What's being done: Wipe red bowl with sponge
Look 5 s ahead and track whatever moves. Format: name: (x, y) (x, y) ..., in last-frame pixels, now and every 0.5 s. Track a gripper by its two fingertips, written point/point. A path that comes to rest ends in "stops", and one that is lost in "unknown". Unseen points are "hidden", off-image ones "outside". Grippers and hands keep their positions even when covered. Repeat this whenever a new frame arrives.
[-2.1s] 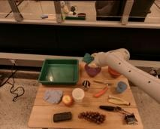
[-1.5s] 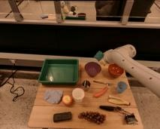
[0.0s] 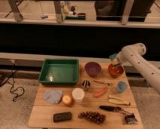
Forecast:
teal sponge: (115, 60) (116, 60) (118, 62) (119, 63) (119, 64) (119, 65) (118, 66) (118, 67) (117, 67) (118, 68) (120, 70)
robot's right gripper: (115, 60)/(116, 59) (115, 60)/(116, 59) (118, 61)/(119, 61) (119, 63)/(119, 63) (119, 63)/(120, 63) (119, 64)/(120, 64) (118, 65)/(119, 65) (116, 66)/(117, 66) (116, 67)/(116, 66) (117, 69)/(118, 68) (119, 69)/(120, 69)

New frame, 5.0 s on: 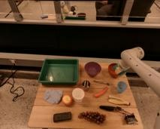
teal sponge: (120, 70) (120, 66) (119, 66) (118, 68) (118, 70) (121, 69) (120, 66) (117, 68) (119, 70) (120, 67) (120, 66)
robot's right gripper: (119, 69)/(120, 69) (120, 65)/(121, 65) (119, 65)/(120, 64) (118, 67)/(119, 67) (118, 70)/(118, 70) (120, 68)/(120, 67) (119, 64)/(120, 64) (116, 67)/(117, 66) (118, 70)/(119, 69) (120, 66)/(121, 65) (119, 66)/(122, 64)

